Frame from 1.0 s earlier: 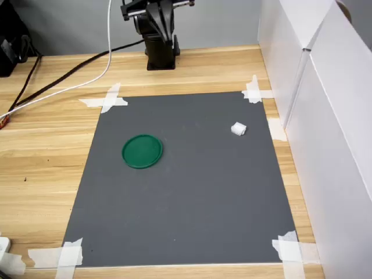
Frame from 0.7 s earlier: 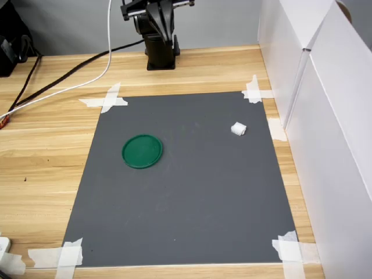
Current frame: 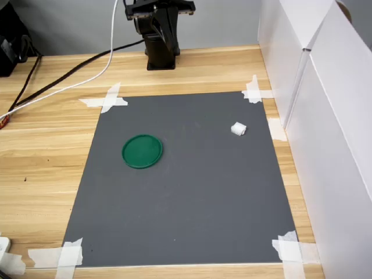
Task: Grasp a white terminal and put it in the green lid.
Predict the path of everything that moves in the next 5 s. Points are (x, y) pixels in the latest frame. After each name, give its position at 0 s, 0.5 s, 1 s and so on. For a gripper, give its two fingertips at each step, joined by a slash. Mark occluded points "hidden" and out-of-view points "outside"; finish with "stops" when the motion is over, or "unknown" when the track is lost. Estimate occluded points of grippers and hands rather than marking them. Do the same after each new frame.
white terminal: (238, 129) (238, 129) (238, 129) (238, 129) (238, 129) (238, 129) (238, 129) (239, 129) (231, 128) (193, 123) (154, 118)
gripper: (175, 51)/(175, 51) (165, 63)/(165, 63) (199, 80)/(199, 80) (221, 88)/(219, 91) (241, 84)/(231, 105) (243, 98)/(229, 121) (244, 113)/(231, 134) (245, 118)/(232, 139) (242, 124)/(236, 133) (240, 112)/(234, 121) (173, 112)/(161, 119)

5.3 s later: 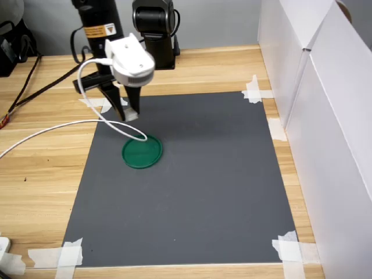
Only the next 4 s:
white terminal: (131, 115) (137, 128) (141, 141) (142, 142) (147, 144) (153, 148) stops
gripper: (143, 114)/(130, 120) (137, 118)/(124, 125) (147, 138)/(136, 145) (147, 143)/(136, 152) (147, 136)/(137, 146) (151, 133)/(134, 149) (154, 123)/(136, 137) (146, 109)/(146, 110) (131, 52)/(131, 52)

